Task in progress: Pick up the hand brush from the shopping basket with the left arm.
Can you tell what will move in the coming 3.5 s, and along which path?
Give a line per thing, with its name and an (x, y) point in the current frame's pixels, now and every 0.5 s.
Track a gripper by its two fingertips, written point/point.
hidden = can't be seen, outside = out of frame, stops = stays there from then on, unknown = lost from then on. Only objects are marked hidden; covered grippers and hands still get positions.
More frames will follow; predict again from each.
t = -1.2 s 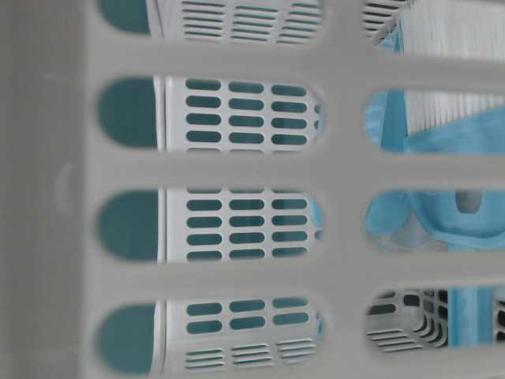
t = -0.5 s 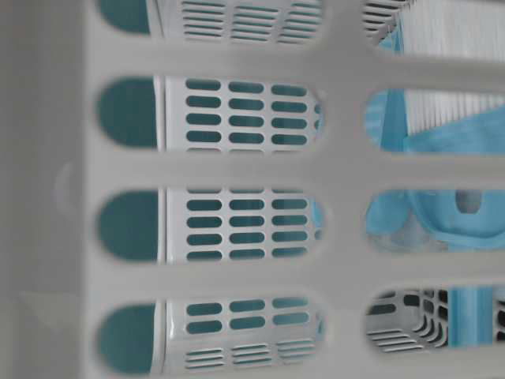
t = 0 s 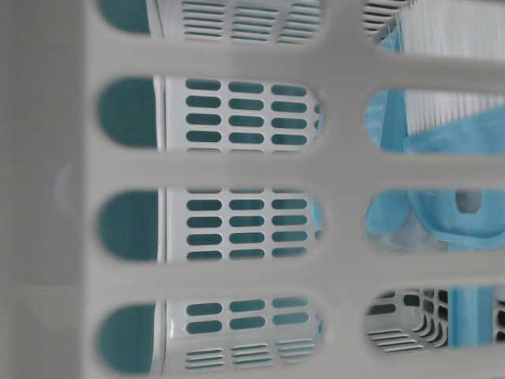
black robot gripper: outside (221, 322)/(219, 308) (307, 327)/(305, 311) (451, 336)/(447, 316) (496, 340)/(487, 325) (503, 338)/(495, 324) (503, 332)/(497, 318) (503, 327)/(499, 312)

